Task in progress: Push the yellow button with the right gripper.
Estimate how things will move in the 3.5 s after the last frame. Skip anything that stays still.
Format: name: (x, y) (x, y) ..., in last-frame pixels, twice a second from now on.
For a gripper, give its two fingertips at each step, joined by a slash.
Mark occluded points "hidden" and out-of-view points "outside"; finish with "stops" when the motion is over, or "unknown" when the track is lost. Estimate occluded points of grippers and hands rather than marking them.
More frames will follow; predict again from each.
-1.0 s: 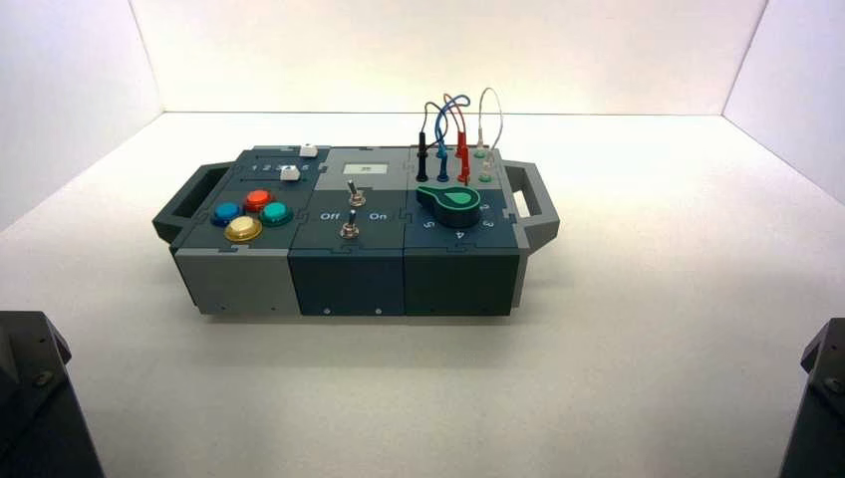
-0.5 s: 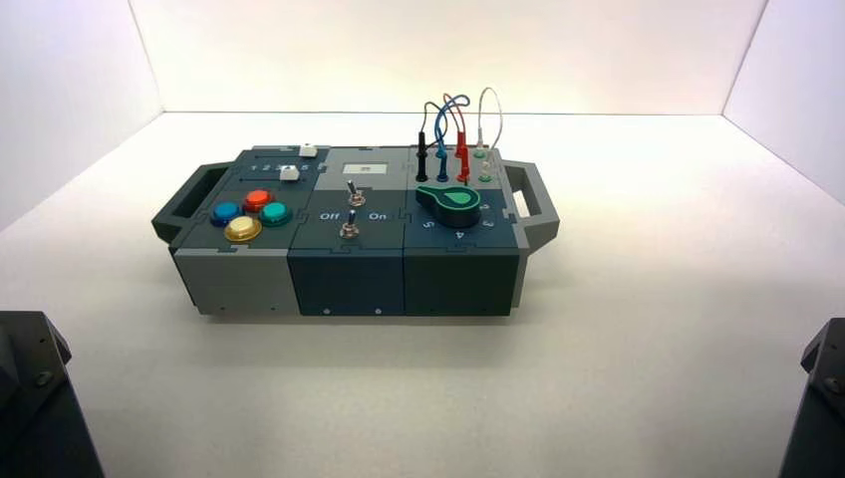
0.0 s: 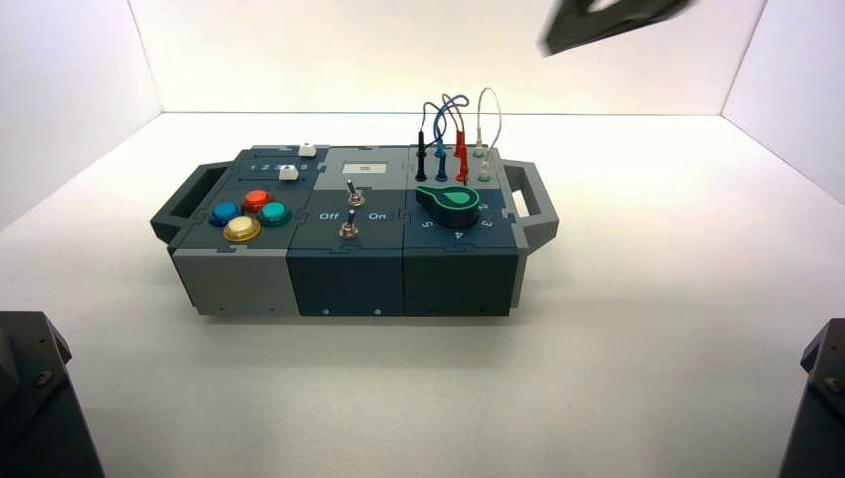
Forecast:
robot's right gripper: (552, 36)/(553, 36) (363, 100)/(363, 100) (255, 153)/(256, 153) (234, 191)/(235, 191) (235, 196)/(236, 196) (249, 207)/(250, 206) stops

